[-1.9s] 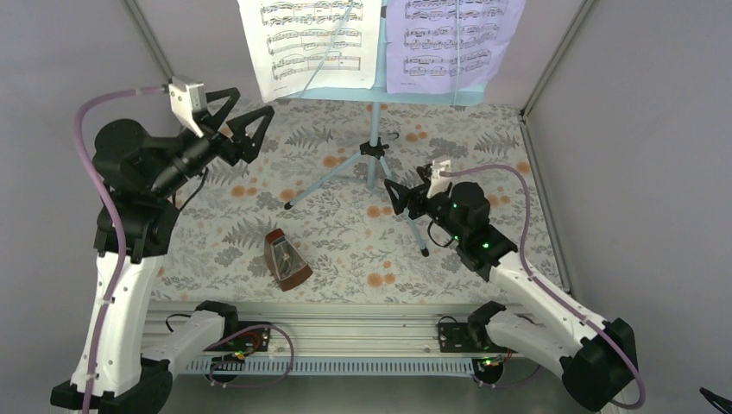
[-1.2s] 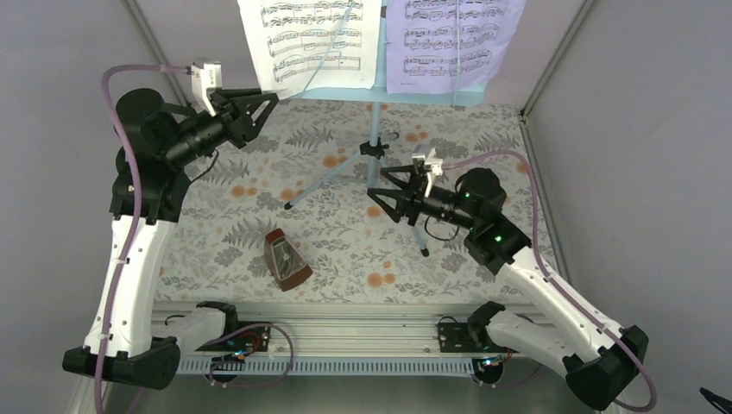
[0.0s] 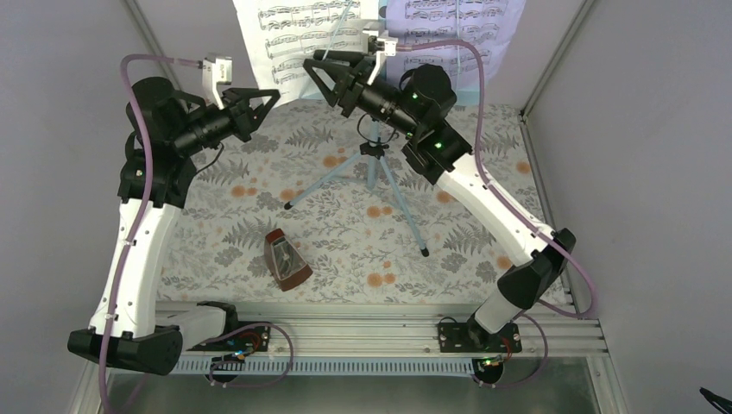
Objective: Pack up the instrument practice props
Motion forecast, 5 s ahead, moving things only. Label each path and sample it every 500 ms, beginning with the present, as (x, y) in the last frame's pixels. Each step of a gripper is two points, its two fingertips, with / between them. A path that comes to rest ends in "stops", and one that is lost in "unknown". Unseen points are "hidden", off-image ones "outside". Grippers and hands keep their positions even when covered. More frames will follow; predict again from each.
white sheet music page: (308, 45) (266, 43) (207, 98) (227, 160) (240, 178) (246, 178) stops
robot's left gripper: (277, 93)/(277, 93) (247, 92)/(248, 92) (219, 164)/(220, 164) (235, 214)/(237, 211) (210, 225)/(228, 199) (179, 151)/(207, 134) (297, 106)/(319, 126) (375, 96)/(403, 115) (375, 82)/(404, 90) (381, 82)/(403, 85) (398, 81)/(407, 83)
robot's right gripper: (306, 63)/(316, 55) (314, 51)/(315, 50) (314, 51)/(315, 50) (306, 67)/(324, 52) (334, 98)/(361, 70) (394, 99)/(434, 77) (441, 57)/(497, 46) (447, 54)/(492, 49) (442, 55)/(473, 51) (435, 57)/(460, 52) (438, 55)/(456, 52)

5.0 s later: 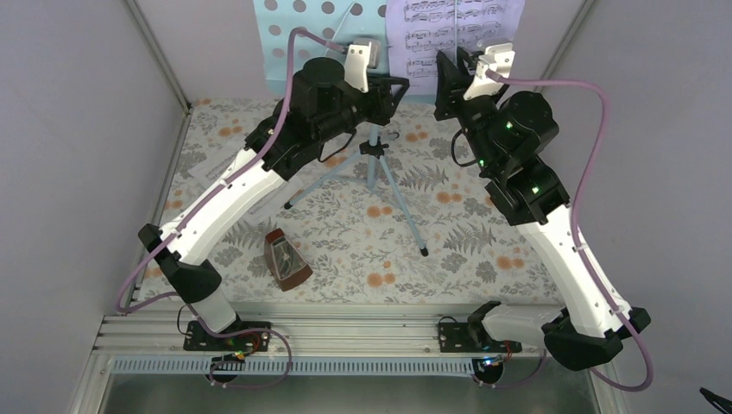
purple sheet music page: (450, 41) (445, 41) (390, 50) (357, 130) (311, 178) (263, 172) (240, 160) (219, 170) (221, 176) stops
robot's left gripper: (399, 82)/(407, 83) (396, 85)/(397, 86) (353, 111)/(353, 112) (309, 169)/(310, 169) (262, 186)/(262, 186) (235, 204)/(235, 204) (229, 213)/(229, 213) (228, 213)/(229, 212) (210, 218)/(230, 196) (179, 183)/(214, 166) (175, 162)/(212, 148)
robot's right gripper: (439, 55)/(455, 52) (453, 63)/(455, 63) (452, 60)/(454, 60) (443, 62)/(462, 59) (432, 74)/(487, 64) (448, 81)/(503, 74) (456, 94)/(509, 89) (447, 121)/(494, 117) (408, 177)/(443, 174) (373, 186)/(399, 176) (383, 170)/(386, 169)

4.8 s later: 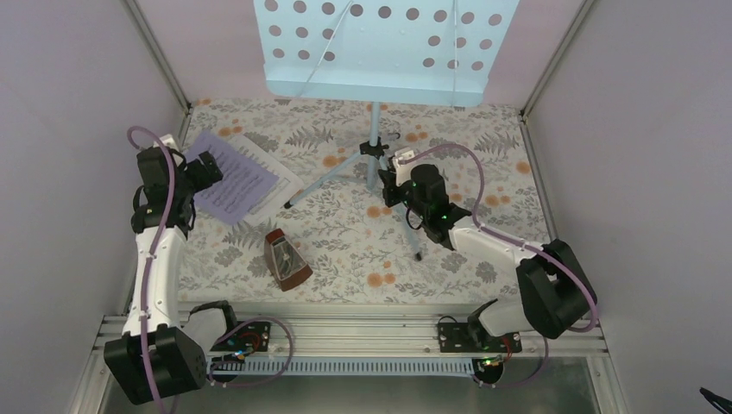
light blue music stand: (379, 97) (385, 98) (386, 98) (385, 98) (385, 98) (384, 98) (383, 97) (390, 102) (396, 106) stops
robot's left gripper: (176, 172)/(212, 157) (172, 152)/(210, 137) (171, 156)/(211, 143) (173, 155)/(212, 143) (176, 155)/(215, 144) (176, 156)/(215, 144) (178, 155)/(217, 145) (180, 155)/(218, 145) stops
robot's right gripper: (380, 171)/(384, 169) (383, 175)/(387, 174) (369, 176)/(403, 176) (397, 158)/(413, 168) (383, 146)/(385, 157) (382, 151)/(383, 152) (384, 144)/(386, 152) (387, 149)/(388, 150) (392, 160)/(394, 159) (394, 160)/(412, 146) (402, 159)/(413, 164)

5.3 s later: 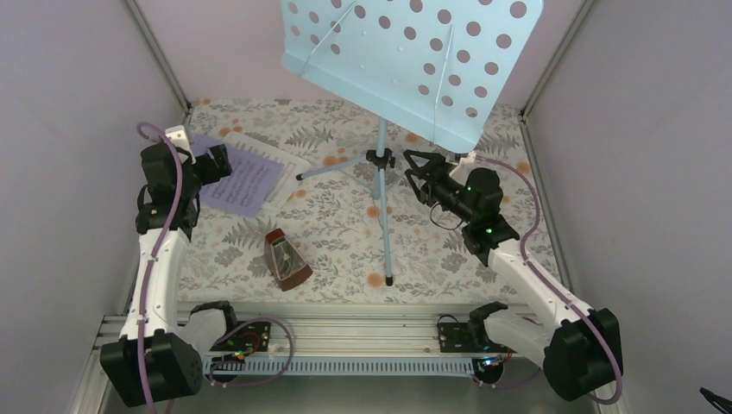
light blue music stand: (397, 106) (397, 106) (397, 106) (396, 106) (395, 106) (398, 107) (404, 109) (409, 111) stops
robot's left gripper: (186, 156)/(224, 147) (188, 156)/(226, 147) (190, 156)/(227, 147) (190, 155)/(227, 146) (191, 156)/(228, 147) (192, 156)/(229, 147) (192, 156)/(229, 147) (194, 157)/(231, 148) (208, 154)/(244, 150) (312, 184)/(330, 194) (369, 203)/(383, 213)
robot's right gripper: (406, 153)/(407, 171) (402, 150)/(398, 173) (394, 150)/(389, 172) (391, 154)/(388, 165) (390, 156)/(388, 164) (392, 160)/(391, 163) (400, 164)/(401, 165) (399, 174)/(408, 169) (430, 153)/(447, 145) (414, 122)/(416, 108) (397, 114)/(396, 100)

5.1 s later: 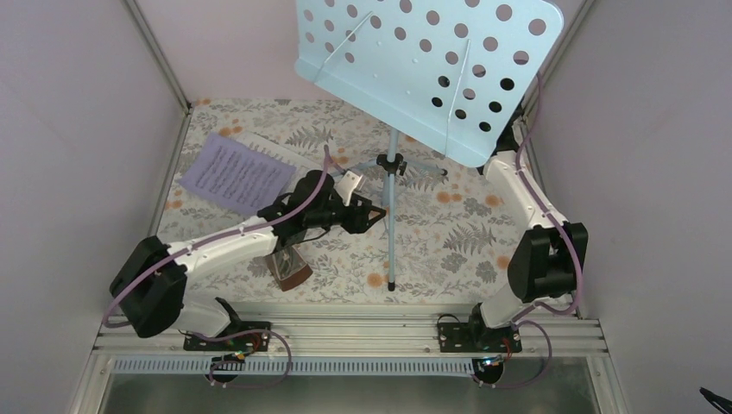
light blue music stand: (412, 112) (411, 114) (415, 114) (423, 109) (417, 104) (420, 118) (422, 122) (424, 124) (431, 126) (437, 130) (431, 136)
robot's left gripper: (372, 204)/(385, 213) (392, 202)/(403, 210) (395, 202)/(399, 205) (399, 182)/(402, 186) (398, 187)/(401, 191) (382, 189)/(392, 200) (378, 180)/(400, 209) (395, 175)/(414, 198) (404, 184)/(415, 199) (404, 189)/(418, 206) (407, 193)/(418, 207)
robot's right gripper: (396, 113)/(395, 100) (391, 116)/(391, 104) (391, 114)/(391, 109) (395, 119)/(396, 111) (390, 130)/(392, 124) (392, 148)/(394, 143) (392, 149)/(394, 144) (395, 152)/(397, 146) (400, 153)/(403, 148) (404, 152)/(407, 148) (411, 150)/(414, 146)

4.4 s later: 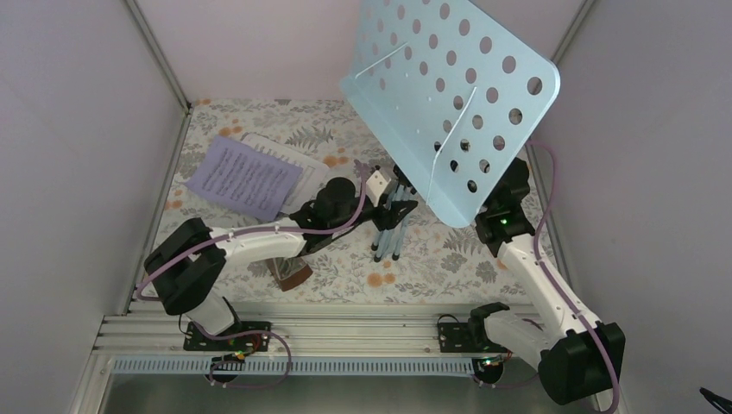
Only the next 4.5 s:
light blue music stand: (438, 128) (432, 135) (426, 142) (420, 149) (420, 165) (440, 193) (454, 214) stops
robot's left gripper: (404, 186)/(417, 203) (408, 191)/(418, 205) (390, 208)/(400, 219) (373, 217)/(386, 226) (370, 222)/(383, 230) (383, 237)/(393, 248) (394, 234)/(400, 249) (395, 231)/(402, 247) (407, 215)/(420, 238) (391, 146)/(419, 175)
robot's right gripper: (404, 152)/(407, 147) (408, 150)/(412, 145) (422, 153)/(442, 145) (453, 171)/(480, 184) (524, 179)/(545, 210) (558, 174)/(579, 205) (555, 173)/(577, 203) (551, 172)/(574, 202) (548, 170)/(572, 199) (467, 133)/(507, 144)

